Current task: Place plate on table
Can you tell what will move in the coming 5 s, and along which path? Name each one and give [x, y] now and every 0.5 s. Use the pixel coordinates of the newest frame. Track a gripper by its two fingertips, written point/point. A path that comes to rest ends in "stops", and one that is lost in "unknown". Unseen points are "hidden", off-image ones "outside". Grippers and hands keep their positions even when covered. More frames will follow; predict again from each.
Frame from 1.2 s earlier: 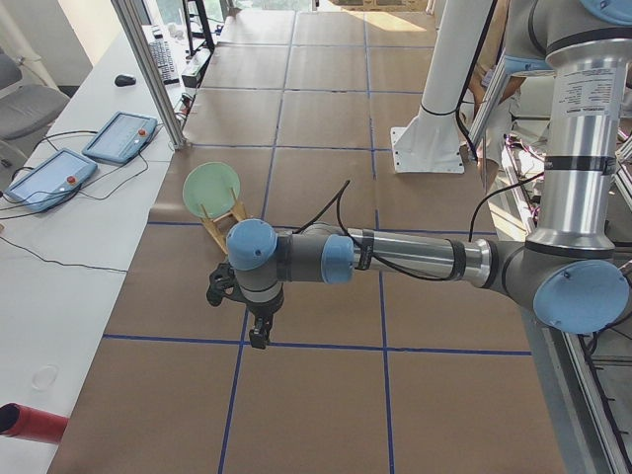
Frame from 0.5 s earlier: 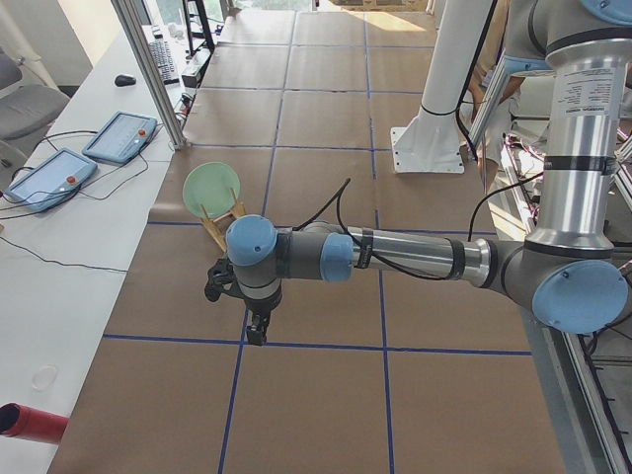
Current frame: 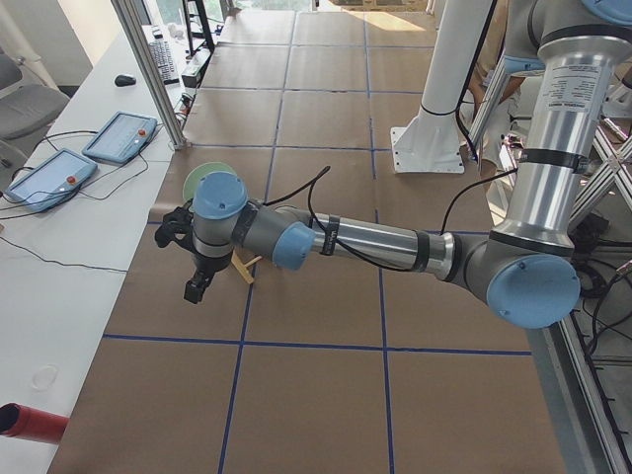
light green plate: [211, 190] [211, 190] [211, 190] [211, 190] [211, 190] [211, 181] [210, 168] [209, 155] [237, 152] [272, 162] [306, 173]
black robot gripper: [192, 302]/[197, 294] [193, 261]/[199, 253] [194, 228]/[199, 221] [193, 211]/[197, 205] [191, 195]/[195, 189] [190, 180]/[194, 174] [190, 166]/[194, 161] [190, 151]/[194, 147] [219, 144]/[222, 140] [257, 152]/[259, 148] [294, 159]/[296, 156]

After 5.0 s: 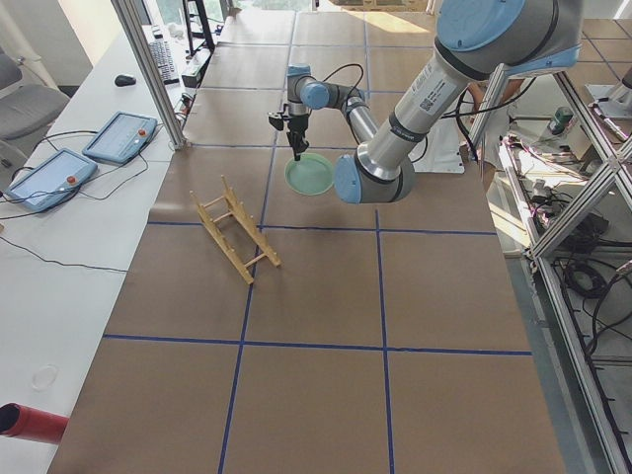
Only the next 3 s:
black robot gripper: [297, 160]/[299, 157] [299, 159]/[303, 153] [296, 182]/[300, 174] [284, 247]/[288, 239] [271, 312]/[275, 304] [267, 356]/[269, 348] [273, 361]/[275, 353]

